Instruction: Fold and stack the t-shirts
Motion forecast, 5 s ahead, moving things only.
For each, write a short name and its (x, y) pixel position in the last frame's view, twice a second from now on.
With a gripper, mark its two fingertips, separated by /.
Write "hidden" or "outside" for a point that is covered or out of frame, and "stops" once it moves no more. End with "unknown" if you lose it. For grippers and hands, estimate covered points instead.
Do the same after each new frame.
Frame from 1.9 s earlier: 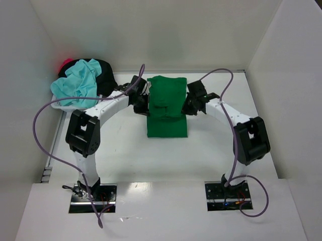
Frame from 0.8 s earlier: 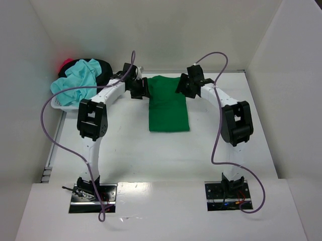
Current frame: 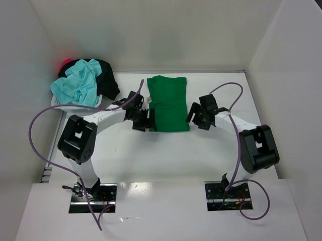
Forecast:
green t-shirt: (168, 104) (168, 104) (168, 104) (168, 105) (166, 111) (164, 119) (163, 126) (161, 127) (160, 124) (161, 120) (160, 117)
robot's left gripper: (145, 130)/(156, 130) (143, 133)/(154, 131) (148, 131)/(154, 130) (152, 131)/(152, 131) (147, 138)/(147, 138) (150, 149)/(150, 149) (150, 153)/(150, 153) (144, 145)/(144, 145) (138, 126)/(138, 126) (138, 119)/(138, 119) (136, 117)/(137, 116)
robot's right gripper: (186, 121)/(198, 127) (186, 124)/(196, 129) (186, 126)/(191, 128) (187, 127)/(187, 127) (184, 136)/(184, 136) (188, 140)/(188, 140) (186, 146)/(186, 146) (185, 136)/(185, 136) (183, 117)/(183, 117) (177, 105)/(177, 105) (177, 97)/(177, 98)

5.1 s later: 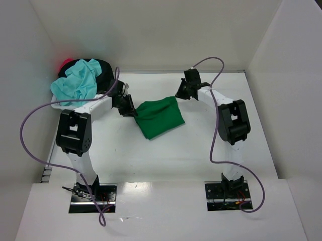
green t-shirt: (159, 117) (158, 116) (158, 117) (158, 117) (159, 115) (162, 109) stops
robot's left gripper: (134, 116)/(137, 114) (133, 111)/(139, 109) (133, 112)/(139, 110) (136, 112)/(137, 111) (137, 107)/(137, 107) (142, 100)/(142, 100) (143, 101)/(143, 101) (136, 102)/(143, 100) (133, 105)/(142, 101) (138, 104)/(146, 101) (142, 100)/(144, 99)
robot's right gripper: (176, 96)/(176, 96) (169, 97)/(176, 99) (166, 99)/(173, 101) (165, 103)/(166, 103) (169, 95)/(169, 95) (176, 96)/(176, 96) (176, 90)/(176, 90) (172, 91)/(177, 92) (176, 88)/(185, 91) (179, 106)/(184, 107) (172, 120)/(172, 120)

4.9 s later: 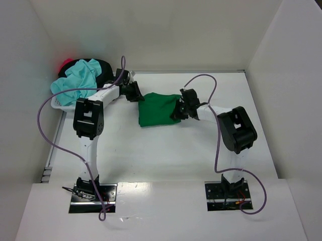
robot's left gripper: (142, 101)/(144, 100) (139, 101)/(147, 98) (137, 107)/(146, 105) (143, 118)/(150, 116) (145, 120)/(151, 119) (145, 120)/(151, 119) (146, 121)/(149, 120) (147, 121)/(148, 121) (146, 121)/(152, 120) (143, 121)/(151, 119) (145, 109)/(153, 108)
robot's right gripper: (172, 117)/(172, 117) (174, 116)/(182, 118) (176, 107)/(183, 109) (173, 107)/(180, 109) (174, 102)/(181, 104) (171, 99)/(179, 101) (172, 102)/(172, 102) (174, 99)/(174, 99) (176, 99)/(187, 102) (181, 110)/(188, 113) (170, 119)/(177, 120)

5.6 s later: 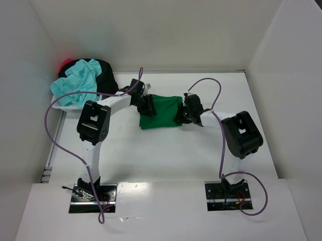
green t-shirt: (162, 111) (162, 111) (162, 111) (162, 111) (162, 111) (161, 111) (166, 108) (186, 98) (210, 87) (232, 89) (234, 90)
robot's left gripper: (151, 115)/(156, 114) (151, 115)/(156, 114) (151, 115)/(158, 114) (147, 114)/(156, 112) (143, 114)/(152, 112) (138, 111)/(147, 109) (135, 107)/(144, 105) (129, 106)/(138, 104) (128, 108)/(137, 106) (128, 111)/(137, 109) (128, 113)/(137, 110)
robot's right gripper: (175, 120)/(178, 120) (181, 121)/(182, 121) (179, 106)/(193, 109) (173, 109)/(185, 112) (170, 107)/(181, 110) (168, 107)/(177, 109) (172, 109)/(172, 109) (197, 96)/(197, 96) (225, 84)/(225, 84) (248, 87)/(248, 87) (235, 83)/(250, 87)

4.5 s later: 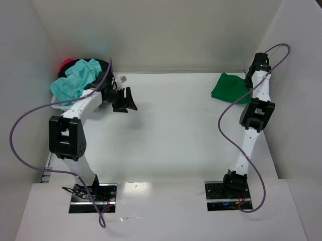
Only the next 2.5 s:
robot's left gripper: (128, 112)/(137, 109) (128, 113)/(137, 110) (116, 101)/(129, 100) (95, 100)/(111, 96) (82, 91)/(97, 85) (82, 82)/(97, 77)
robot's right gripper: (248, 87)/(248, 87) (232, 82)/(247, 86) (193, 96)/(208, 100) (193, 85)/(208, 90) (186, 87)/(199, 91) (186, 86)/(200, 91)

